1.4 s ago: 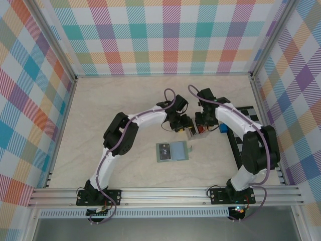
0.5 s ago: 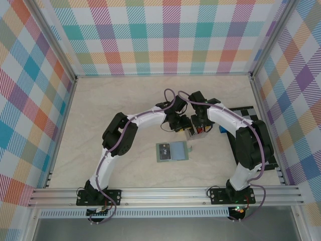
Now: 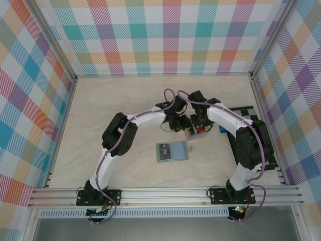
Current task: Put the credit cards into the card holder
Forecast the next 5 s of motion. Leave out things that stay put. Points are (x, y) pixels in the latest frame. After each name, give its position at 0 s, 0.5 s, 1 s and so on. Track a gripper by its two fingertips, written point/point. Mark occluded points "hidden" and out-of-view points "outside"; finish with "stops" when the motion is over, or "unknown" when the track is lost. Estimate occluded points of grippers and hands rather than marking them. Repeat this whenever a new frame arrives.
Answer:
red credit card: (199, 129) (198, 126) (198, 123) (195, 120) (187, 118) (183, 116) (182, 114) (178, 123) (172, 140) (167, 148) (168, 148)
robot's left gripper: (184, 129)/(189, 128) (184, 129)/(189, 128) (184, 129)/(189, 128) (179, 124)/(187, 121) (175, 120)/(180, 113) (179, 115)/(182, 111) (176, 117)/(180, 112) (178, 115)/(178, 115) (169, 138)/(169, 138) (164, 147)/(164, 147) (167, 147)/(167, 147)
robot's right gripper: (200, 124)/(203, 123) (201, 123)/(202, 123) (199, 120)/(199, 120) (199, 118)/(199, 118) (192, 117)/(192, 117) (188, 115)/(188, 115) (187, 114)/(187, 114) (188, 116)/(188, 117) (186, 139)/(194, 143) (187, 146)/(192, 148) (187, 148)/(190, 149)

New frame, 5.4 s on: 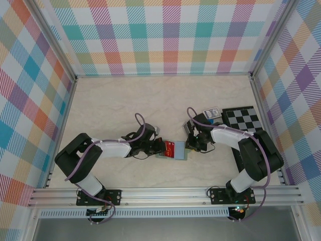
red credit card: (169, 149) (172, 149) (169, 148) (169, 148) (173, 150) (174, 151) stops
robot's left gripper: (166, 149)/(166, 149) (169, 148)/(169, 148) (166, 148)/(166, 148) (166, 147)/(166, 147) (170, 150)/(171, 150) (168, 152)/(170, 152) (173, 152)/(173, 152) (164, 147)/(171, 145) (181, 129)/(190, 126) (180, 134)/(185, 133) (177, 135)/(184, 133)
robot's right gripper: (187, 148)/(189, 149) (187, 148)/(189, 149) (187, 148)/(189, 149) (186, 148)/(188, 149) (186, 148)/(188, 148) (187, 149)/(188, 150) (185, 150)/(186, 150) (190, 140)/(197, 142) (205, 122)/(214, 124) stops

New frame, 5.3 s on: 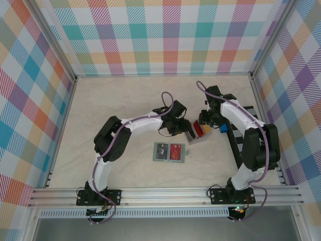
gold credit card with black stripe: (204, 128) (203, 128) (201, 129) (201, 128) (201, 127) (201, 125) (200, 122) (197, 127) (183, 142) (183, 149) (182, 153)
robot's left gripper: (181, 132)/(189, 129) (182, 131)/(186, 130) (180, 130)/(185, 129) (180, 130)/(185, 129) (180, 130)/(185, 129) (180, 130)/(185, 129) (179, 131)/(185, 129) (165, 126)/(173, 123) (153, 139)/(161, 136) (150, 147)/(158, 144) (152, 149)/(159, 147)
robot's right gripper: (203, 123)/(212, 124) (203, 123)/(212, 123) (200, 126)/(209, 125) (203, 124)/(210, 123) (204, 123)/(206, 123) (204, 121)/(205, 121) (201, 119)/(201, 119) (201, 129)/(201, 129) (181, 141)/(181, 141) (185, 151)/(185, 151) (183, 149)/(183, 149)

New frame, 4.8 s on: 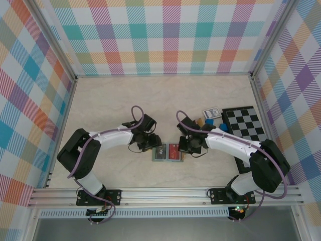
red credit card: (174, 152) (174, 152) (174, 151) (172, 150) (170, 149) (168, 149) (168, 150) (167, 150) (166, 150) (166, 150) hidden
gold credit card with black stripe: (183, 154) (181, 153) (181, 152) (178, 150) (175, 148) (172, 146) (172, 146) (172, 146) (173, 147) stops
robot's left gripper: (152, 148)/(159, 145) (152, 149)/(158, 147) (152, 149)/(158, 148) (152, 150)/(158, 148) (152, 150)/(158, 148) (151, 147)/(161, 144) (157, 146)/(168, 143) (160, 150)/(169, 149) (159, 149)/(169, 148) (159, 149)/(168, 148) (156, 150)/(167, 149)
robot's right gripper: (183, 150)/(183, 150) (182, 148)/(182, 148) (182, 148)/(182, 148) (180, 147)/(180, 147) (178, 145)/(178, 145) (174, 144)/(174, 144) stops

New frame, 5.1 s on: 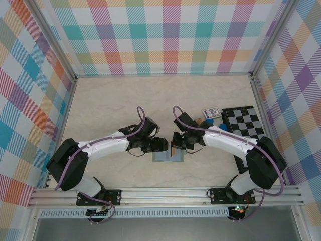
gold credit card with black stripe: (173, 149) (172, 149) (169, 149) (166, 150) (163, 150) (159, 149) stops
robot's left gripper: (156, 149)/(166, 148) (153, 148)/(161, 147) (150, 151)/(158, 149) (150, 152)/(157, 151) (148, 151)/(156, 149) (148, 151)/(156, 149) (147, 151)/(154, 148) (148, 148)/(154, 146) (148, 148)/(155, 146) (149, 141)/(157, 138) (172, 132)/(182, 130)
robot's right gripper: (174, 146)/(174, 146) (173, 145)/(173, 145) (171, 148)/(171, 148) (167, 149)/(167, 149) (166, 149)/(166, 149) (160, 148)/(160, 148) (162, 148)/(162, 148) (161, 150)/(161, 150) (160, 149)/(163, 150) (172, 136)/(179, 137) (199, 126)/(207, 127)

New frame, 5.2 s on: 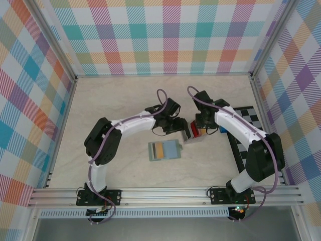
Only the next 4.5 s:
robot's left gripper: (176, 131)/(185, 129) (177, 134)/(185, 132) (179, 134)/(185, 132) (179, 134)/(185, 132) (179, 134)/(185, 132) (179, 134)/(185, 132) (178, 135)/(184, 134) (177, 136)/(183, 134) (176, 136)/(183, 135) (168, 125)/(176, 122)
robot's right gripper: (202, 125)/(209, 125) (200, 125)/(208, 125) (202, 127)/(209, 126) (203, 125)/(210, 124) (202, 126)/(208, 125) (202, 126)/(208, 125) (204, 124)/(208, 124) (206, 124)/(207, 123) (204, 123)/(204, 123) (199, 117)/(199, 117)

